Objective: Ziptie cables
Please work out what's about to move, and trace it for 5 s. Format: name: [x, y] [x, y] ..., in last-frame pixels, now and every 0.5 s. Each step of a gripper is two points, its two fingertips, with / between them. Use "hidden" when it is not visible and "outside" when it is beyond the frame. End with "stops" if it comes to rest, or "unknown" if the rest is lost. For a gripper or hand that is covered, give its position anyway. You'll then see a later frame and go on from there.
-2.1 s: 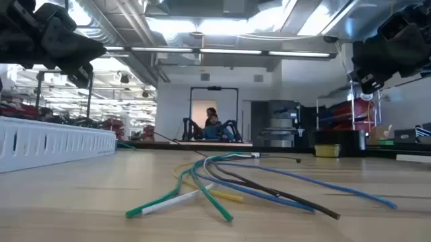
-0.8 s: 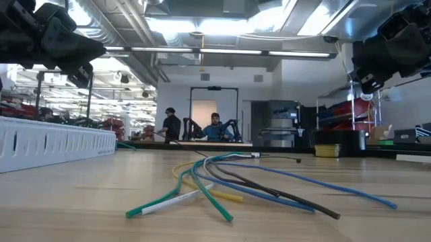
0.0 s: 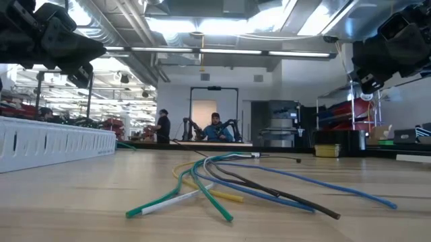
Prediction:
robot's left gripper: [103, 51]/[102, 49] [103, 51]/[102, 49] [103, 51]/[102, 49] [104, 51]/[102, 48] [109, 47]/[108, 45] [130, 63]/[130, 63] [148, 75]/[148, 74] [161, 92]/[174, 73] [162, 133]/[179, 124] [159, 149]/[174, 142] [154, 140]/[168, 134]
robot's right gripper: [363, 52]/[355, 58] [363, 52]/[355, 59] [363, 52]/[355, 58] [354, 45]/[348, 53] [332, 60]/[331, 67] [334, 58]/[333, 64] [336, 58]/[334, 64] [340, 68]/[337, 73] [343, 71]/[335, 81] stops

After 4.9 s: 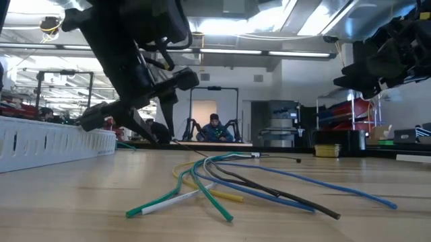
robot's left gripper: [157, 142]/[172, 135] [161, 134]/[167, 132] [173, 129]/[173, 129] [173, 132]/[174, 132] [173, 132]/[174, 132] [173, 130]/[174, 130] [179, 128]/[179, 128] [180, 127]/[180, 127] stops
robot's right gripper: [342, 72]/[334, 82] [341, 72]/[334, 83] [352, 82]/[342, 98] [348, 96]/[338, 113] [288, 143]/[302, 160] [268, 133]/[283, 150] [266, 141]/[279, 152] [300, 106]/[317, 124] [273, 127]/[290, 152] [268, 144]/[284, 160] [272, 147]/[287, 161]

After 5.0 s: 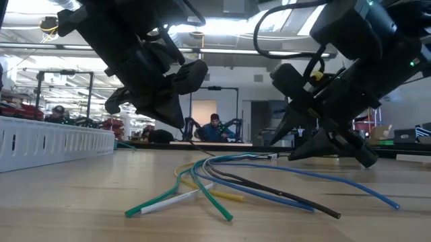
black zip tie: [232, 153] [231, 152] [227, 151] [222, 151] [226, 146] [224, 145] [219, 139] [216, 134] [214, 135] [213, 135] [210, 137]
bundle of coloured cables: [236, 182] [236, 182] [236, 182] [235, 182] [236, 182] [234, 190] [234, 192] stops
robot's left gripper: [183, 125]/[183, 125] [183, 125]/[183, 125] [183, 125]/[183, 125] [189, 128]/[189, 128] [199, 111]/[199, 111] [205, 122]/[205, 122] [205, 120]/[205, 120] [205, 120]/[205, 120] [205, 116]/[205, 116] [203, 115]/[203, 115] [197, 122]/[197, 122]
robot's right gripper: [272, 147]/[287, 161] [272, 148]/[286, 160] [280, 153]/[281, 154] [263, 149]/[263, 149] [257, 145]/[257, 145] [264, 147]/[264, 147] [245, 127]/[245, 127] [240, 118]/[240, 118] [235, 126]/[235, 126] [235, 123]/[235, 123] [229, 118]/[229, 118]

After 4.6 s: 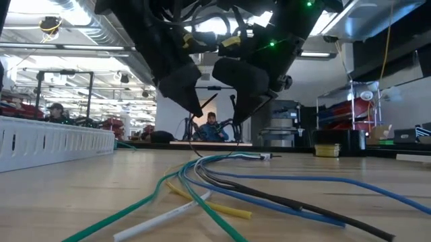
black zip tie: [213, 134] [209, 137] [205, 141] [202, 141] [199, 141] [199, 139] [203, 137] [201, 137] stops
robot's left gripper: [200, 116]/[200, 116] [196, 126]/[196, 126] [194, 128]/[194, 128] [193, 128]/[193, 128] [196, 132]/[196, 132] [197, 128]/[197, 128] [192, 119]/[192, 119] [188, 129]/[188, 129] [194, 127]/[194, 127] [197, 117]/[197, 117] [194, 124]/[194, 124]
robot's right gripper: [234, 122]/[234, 122] [230, 123]/[230, 123] [229, 136]/[229, 136] [225, 138]/[225, 138] [221, 137]/[221, 137] [222, 137]/[222, 137] [232, 143]/[232, 143] [227, 132]/[227, 132] [227, 133]/[227, 133] [224, 131]/[224, 131] [220, 130]/[220, 130]

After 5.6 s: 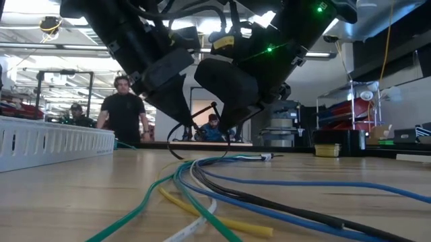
robot's left gripper: [191, 124]/[191, 124] [192, 121]/[192, 121] [193, 122]/[193, 122] [190, 126]/[190, 126] [192, 127]/[192, 127] [193, 125]/[193, 125] [193, 124]/[193, 124] [196, 124]/[196, 124] [196, 121]/[196, 121] [186, 115]/[186, 115] [192, 119]/[192, 119]

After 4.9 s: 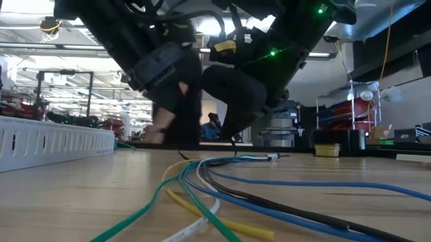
black zip tie: [205, 134] [205, 134] [217, 141] [218, 141] [218, 142] [218, 141] [216, 134] [210, 120] [209, 115] [213, 118] [215, 120]
robot's left gripper: [191, 119]/[191, 119] [194, 119]/[194, 119] [193, 119]/[193, 119] [193, 118]/[193, 118] [195, 117]/[195, 117] [195, 117]/[195, 117] [195, 117]/[195, 117] [202, 107]/[202, 107] [209, 112]/[209, 112] [222, 119]/[222, 119] [223, 117]/[223, 117]
robot's right gripper: [224, 138]/[224, 138] [222, 129]/[232, 127] [277, 84]/[280, 82] [311, 139]/[293, 137] [276, 170]/[251, 145] [253, 149]/[244, 139] [246, 142]/[246, 142] [222, 94]/[222, 94] [214, 76]/[214, 76] [220, 79]/[220, 79] [221, 83]/[221, 83]

